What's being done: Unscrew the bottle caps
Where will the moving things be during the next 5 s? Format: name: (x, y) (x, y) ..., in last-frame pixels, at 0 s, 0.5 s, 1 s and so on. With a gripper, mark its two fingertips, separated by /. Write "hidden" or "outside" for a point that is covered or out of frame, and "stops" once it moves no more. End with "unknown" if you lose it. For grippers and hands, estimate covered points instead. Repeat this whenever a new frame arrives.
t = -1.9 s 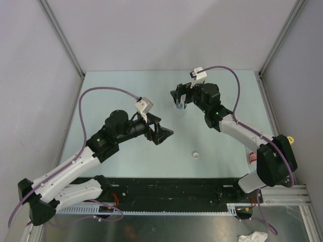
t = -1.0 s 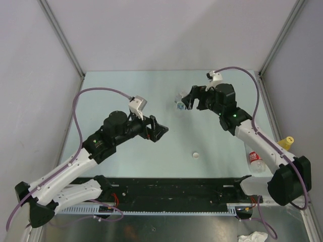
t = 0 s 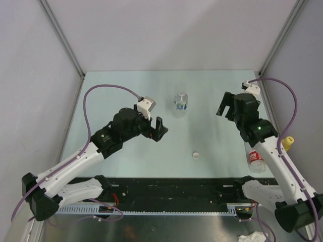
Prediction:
clear bottle with red label: (255, 152) (255, 152) (250, 151) (240, 149) (231, 145) (218, 126) (208, 114) (198, 110) (190, 109) (187, 109) (186, 109)
red bottle cap: hidden (250, 130) (250, 130) hidden hidden hidden (213, 86) (206, 81) (201, 80) (196, 80) (194, 80)
robot's left gripper: (152, 119)/(167, 129) (154, 120)/(168, 130) (154, 122)/(168, 132) (154, 123)/(168, 134) (153, 123)/(167, 134) (154, 121)/(168, 131) (163, 119)/(174, 130) (172, 112)/(179, 126) (182, 112)/(187, 126) (188, 116)/(191, 127) (189, 118)/(191, 126)
robot's right gripper: (221, 107)/(240, 112) (239, 117)/(256, 126) (244, 130)/(259, 139) (246, 134)/(257, 141) (235, 130)/(241, 134) (217, 104)/(222, 108) (206, 88)/(210, 87) (198, 85)/(201, 81) (190, 85)/(191, 81) (187, 85)/(188, 81) (187, 85)/(188, 81)

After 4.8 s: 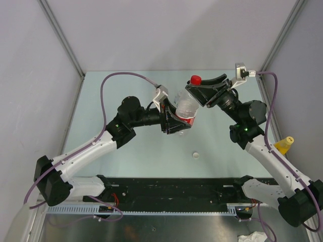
clear bottle with red label: (187, 109) (184, 109) (176, 111) (168, 117) (163, 123) stops
red bottle cap: (195, 80) (192, 80) (185, 85) (177, 96) (173, 104) (173, 106) stops
robot's left gripper: (189, 118)/(191, 126) (187, 117)/(190, 125) (173, 117)/(178, 125) (161, 128)/(167, 135) (152, 132)/(160, 138) (149, 132)/(157, 138) (150, 133)/(158, 139) (150, 132)/(158, 138) (150, 132)/(158, 138) stops
robot's right gripper: (186, 85)/(188, 81) (188, 85)/(193, 78) (193, 83)/(200, 78) (186, 85)/(194, 85) (179, 95)/(188, 99) (173, 99)/(182, 103) (172, 101)/(178, 104) (171, 103)/(175, 105) (170, 105)/(174, 107) (170, 105)/(173, 106) (169, 102)/(173, 103)

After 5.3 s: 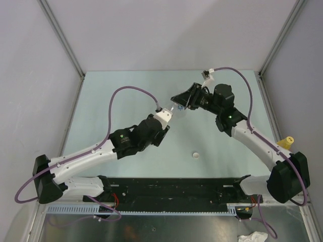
clear bottle with red label: (164, 123) (167, 124) (171, 129) (173, 134) (173, 133) (173, 129) (172, 124) (169, 120) (169, 121) (167, 124) (168, 130)
red bottle cap: hidden (179, 101) (181, 104) (184, 109) (185, 109) (185, 106) (184, 103) (181, 101) (181, 102) (179, 103) (179, 107)
robot's left gripper: (154, 128)/(162, 134) (160, 130)/(168, 137) (170, 137)/(175, 146) (171, 139)/(175, 149) (172, 138)/(176, 148) (170, 135)/(175, 143) (164, 130)/(171, 137) (158, 126)/(166, 133) (156, 127)/(164, 134) (157, 129)/(165, 136) (162, 135)/(169, 143)
robot's right gripper: (171, 99)/(174, 99) (174, 99)/(175, 98) (179, 107)/(177, 102) (181, 110)/(178, 103) (188, 107)/(184, 94) (189, 101)/(188, 90) (180, 97)/(188, 91) (177, 97)/(186, 95) (177, 98)/(180, 98) (176, 99)/(178, 99) (174, 103)/(176, 101)

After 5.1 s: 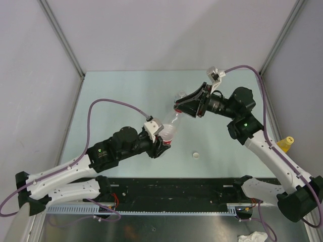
clear bottle with red label: (169, 132) (170, 141) (170, 144) (168, 138) (169, 135) (167, 130) (165, 125) (166, 124) (166, 124) (168, 127) (170, 129)
red bottle cap: (179, 108) (180, 114) (180, 117) (178, 111) (179, 109) (177, 106) (177, 104) (178, 105) (177, 105) (179, 105) (181, 105)
robot's left gripper: (165, 138)/(171, 146) (170, 146)/(172, 155) (171, 149)/(171, 158) (169, 142)/(171, 150) (169, 140)/(172, 148) (164, 137)/(169, 143) (158, 133)/(165, 138) (156, 132)/(163, 138) (155, 132)/(162, 137) (157, 132)/(164, 137) (166, 137)/(171, 143)
robot's right gripper: (174, 105)/(176, 102) (176, 115)/(175, 110) (177, 117)/(175, 111) (176, 122)/(174, 103) (178, 116)/(179, 98) (178, 103)/(183, 91) (176, 98)/(184, 95) (175, 101)/(182, 102) (174, 102)/(177, 102) (175, 101)/(178, 102) (178, 102)/(180, 101)

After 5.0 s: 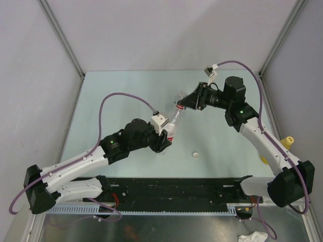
clear bottle with red label: (170, 129) (174, 135) (176, 138) (177, 141) (176, 140) (171, 133) (164, 126) (162, 126) (163, 127) (164, 128) (166, 128)
red bottle cap: (181, 105) (184, 106) (185, 107) (186, 103) (187, 98) (187, 96) hidden hidden hidden (189, 125) (189, 125)
robot's left gripper: (167, 138)/(172, 143) (176, 144)/(178, 150) (178, 148)/(178, 155) (178, 151)/(177, 158) (178, 150)/(178, 156) (171, 136)/(173, 143) (163, 132)/(167, 137) (161, 134)/(166, 139) (161, 136)/(166, 141) (161, 136)/(166, 141) (164, 136)/(168, 142)
robot's right gripper: (178, 102)/(180, 101) (182, 104)/(182, 102) (184, 108)/(184, 104) (185, 104)/(185, 99) (186, 98)/(186, 94) (187, 102)/(190, 101) (184, 127)/(188, 126) (184, 135)/(188, 133) (180, 135)/(191, 131) (180, 127)/(193, 122) (185, 113)/(191, 108)

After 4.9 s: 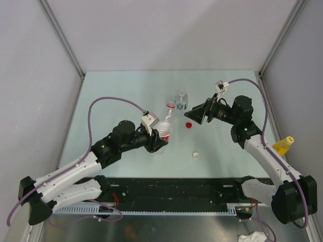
clear bottle with red label: (165, 128) (173, 131) (176, 134) (176, 135) (179, 134) (188, 126) (202, 116) (204, 108) (204, 103) (199, 106) (197, 108)
robot's left gripper: (163, 136)/(168, 142) (171, 139)/(174, 145) (174, 141)/(177, 148) (170, 136)/(179, 151) (167, 132)/(177, 148) (162, 129)/(173, 145) stops
robot's right gripper: (185, 114)/(192, 109) (183, 115)/(184, 107) (181, 111)/(181, 110) (182, 113)/(181, 110) (181, 113)/(182, 111) (191, 107)/(195, 106) (205, 100)/(210, 98) (205, 91)/(210, 90) (204, 85)/(210, 85) (198, 89)/(203, 89) (190, 91)/(206, 89)

